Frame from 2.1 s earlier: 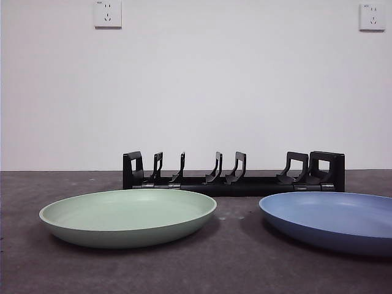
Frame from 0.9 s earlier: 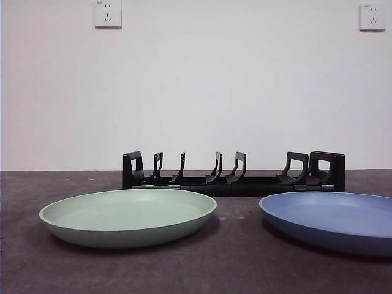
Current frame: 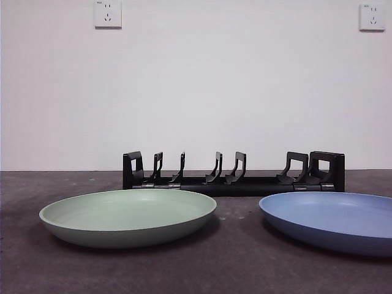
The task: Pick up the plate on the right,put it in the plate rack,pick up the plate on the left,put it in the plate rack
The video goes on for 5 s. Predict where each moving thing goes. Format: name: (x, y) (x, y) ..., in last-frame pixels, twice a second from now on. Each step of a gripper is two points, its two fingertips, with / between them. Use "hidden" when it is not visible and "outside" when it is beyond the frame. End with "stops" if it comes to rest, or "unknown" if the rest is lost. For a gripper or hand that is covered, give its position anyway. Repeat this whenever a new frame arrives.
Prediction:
blue plate: (349, 222) (349, 222) (349, 222) (349, 222) (349, 222) (349, 222) (346, 220) (338, 194) (309, 53) (272, 13) (260, 12)
left gripper: outside outside outside outside outside outside outside outside outside (187, 26)/(199, 1) (193, 18)/(197, 6)
right gripper: outside outside outside outside (381, 163)/(391, 167) (385, 199)/(391, 203) outside outside (373, 42)/(379, 45) (352, 10)/(357, 14) (341, 11)/(346, 16)

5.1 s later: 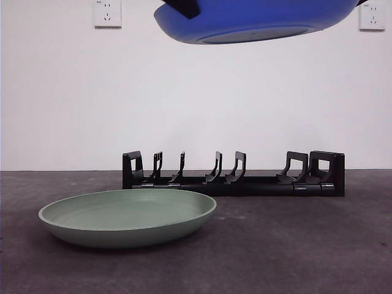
blue plate: (257, 12) (242, 23) (221, 29) (203, 27) (186, 26) (181, 87) (177, 129) (176, 139) stops
left gripper: (195, 16)/(197, 7) (197, 15)/(199, 8) (200, 14)/(201, 7) outside outside (189, 56)/(189, 52) (187, 100)/(187, 97) (182, 106)/(185, 101) (165, 58)/(177, 46) outside outside
right gripper: (339, 11)/(344, 16) (315, 4)/(325, 24) outside outside outside outside outside outside outside (285, 0)/(309, 26) (224, 109)/(256, 126)

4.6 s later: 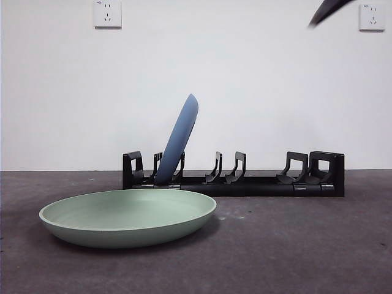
green plate: (127, 217) (127, 217) (127, 217) (127, 217) (129, 217) (139, 196) (168, 126) (213, 57) (226, 23) (224, 16) (228, 18)
left gripper: outside outside outside outside outside outside outside (131, 15)/(156, 0) (146, 43)/(165, 0) (159, 44)/(171, 7) (174, 34)/(180, 15)
right gripper: (285, 0)/(309, 26) (214, 127)/(247, 143) (192, 177)/(227, 187) (190, 194)/(218, 202) (197, 207)/(210, 210) (208, 185)/(215, 185) (233, 112)/(240, 112) (277, 46)/(284, 47) (296, 16)/(302, 20) (302, 15)/(307, 20) (306, 21)/(311, 25)

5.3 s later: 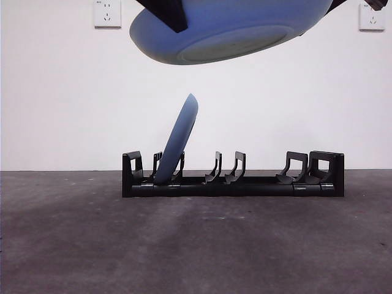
green plate: (232, 19) (235, 38) (253, 21) (248, 61) (241, 92) (233, 114) (233, 129) (235, 133) (237, 137) stops
left gripper: (183, 29)/(185, 20) (195, 26)/(197, 17) outside (264, 43)/(262, 38) (258, 79)/(255, 75) (247, 102)/(245, 98) (248, 119)/(245, 115) (248, 130)/(246, 125) (251, 133)/(245, 123) (255, 134)/(246, 119) (239, 101)/(244, 90)
right gripper: (307, 24)/(313, 28) (300, 0)/(318, 11) outside outside outside outside outside outside outside outside outside

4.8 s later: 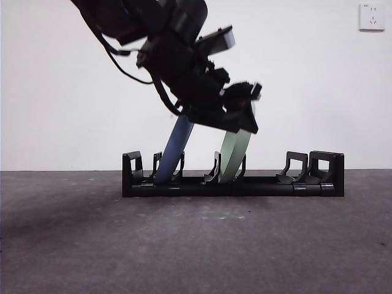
left gripper: (257, 131)/(248, 115) (219, 64)/(238, 60) outside outside outside outside outside outside outside outside outside

